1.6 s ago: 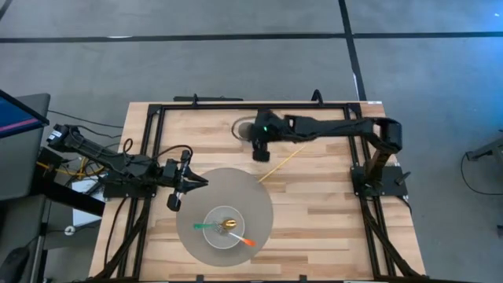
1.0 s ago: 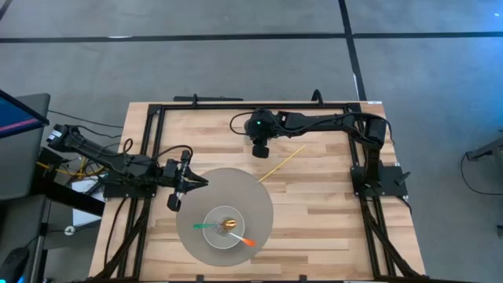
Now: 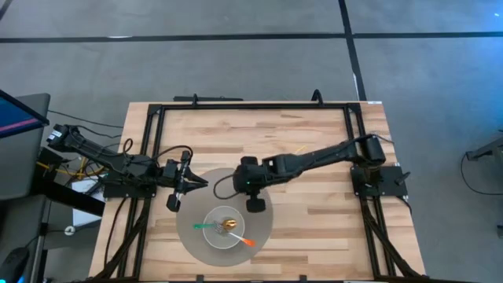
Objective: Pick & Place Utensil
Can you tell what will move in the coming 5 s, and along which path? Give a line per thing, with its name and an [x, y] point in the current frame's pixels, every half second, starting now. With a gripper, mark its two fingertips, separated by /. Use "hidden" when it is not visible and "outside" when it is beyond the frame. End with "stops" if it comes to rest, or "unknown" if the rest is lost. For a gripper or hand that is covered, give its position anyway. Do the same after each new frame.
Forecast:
yellow straw: [282, 164] [282, 164] [282, 164] [282, 164] hidden [282, 164] [271, 157] [255, 146] stops
robot's right gripper: [241, 189]/[241, 189] [240, 193]/[240, 190] [236, 197]/[234, 191] [245, 185]/[244, 179] [264, 180]/[264, 173] [271, 179]/[270, 173] [263, 182]/[262, 178] [260, 177]/[260, 173] [257, 171]/[259, 169] [255, 169]/[257, 168] [253, 169]/[254, 166]

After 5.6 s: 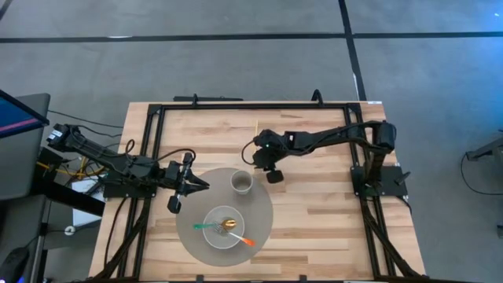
yellow straw: [256, 146] [256, 142] [257, 144] hidden hidden hidden hidden [287, 163] [292, 170] [298, 176] [261, 183]
robot's right gripper: [254, 168]/[253, 165] [252, 171]/[251, 168] [249, 173]/[248, 170] [248, 171]/[248, 171] [249, 167]/[249, 167] [252, 168]/[252, 167] [262, 168]/[262, 165] [261, 169]/[261, 166] [260, 166]/[260, 166] [267, 161]/[267, 161] [237, 175]/[237, 175]

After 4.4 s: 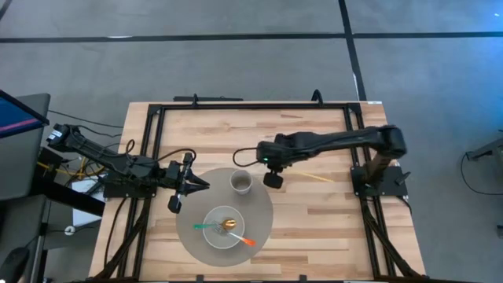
yellow straw: [305, 175] [269, 182] [247, 186] hidden [226, 184] stops
robot's left gripper: [210, 186]/[209, 187] [210, 186]/[209, 187] [210, 186]/[209, 187] [210, 186]/[209, 187] [210, 186]/[209, 187] [203, 178]/[203, 179] [179, 161]/[179, 163] [182, 163]/[182, 165] [191, 167]/[191, 169] [195, 161]/[195, 163] [195, 160]/[195, 162]
robot's right gripper: [270, 165]/[270, 165] [242, 170]/[242, 170] [215, 173]/[215, 173] [213, 167]/[214, 165] [216, 170]/[216, 163] [270, 154]/[271, 147] [300, 166]/[300, 160] [316, 164]/[317, 159] [322, 164]/[322, 159] [317, 167]/[317, 162] [316, 164]/[317, 159]

